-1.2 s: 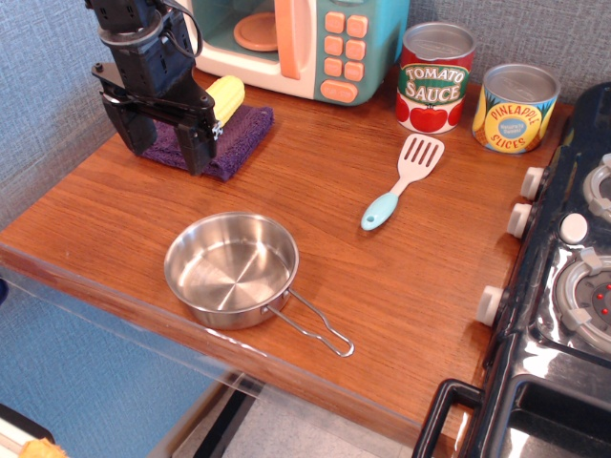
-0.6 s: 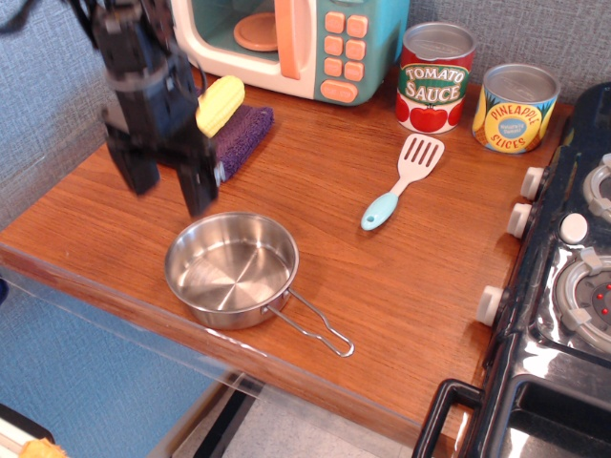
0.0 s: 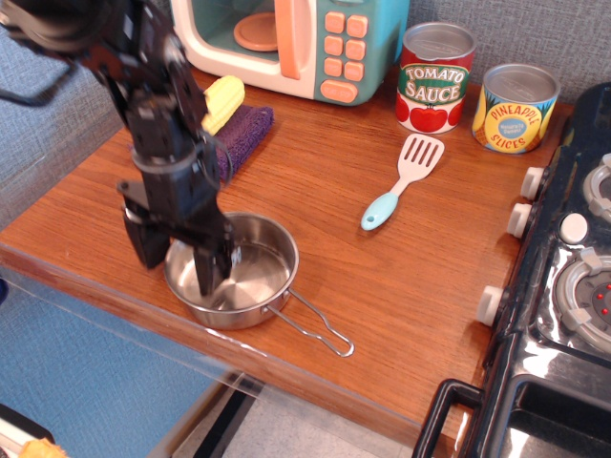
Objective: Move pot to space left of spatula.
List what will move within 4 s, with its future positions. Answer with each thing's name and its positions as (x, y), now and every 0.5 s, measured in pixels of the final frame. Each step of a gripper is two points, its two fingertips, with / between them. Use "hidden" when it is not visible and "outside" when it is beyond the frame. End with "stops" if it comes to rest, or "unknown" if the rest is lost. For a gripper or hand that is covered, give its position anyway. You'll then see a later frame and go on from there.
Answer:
steel pot with wire handle: (235, 273) (244, 273) (281, 288) (308, 234) (336, 181) (342, 157) (335, 157) (330, 161) (330, 161)
black robot gripper: (151, 266)/(209, 293) (172, 269)/(200, 286) (208, 282)/(222, 299) (240, 235)/(254, 245) (273, 188)/(286, 191) (282, 166)/(295, 166) (271, 164)/(293, 164) (256, 150)/(305, 155) (254, 99)/(319, 113)

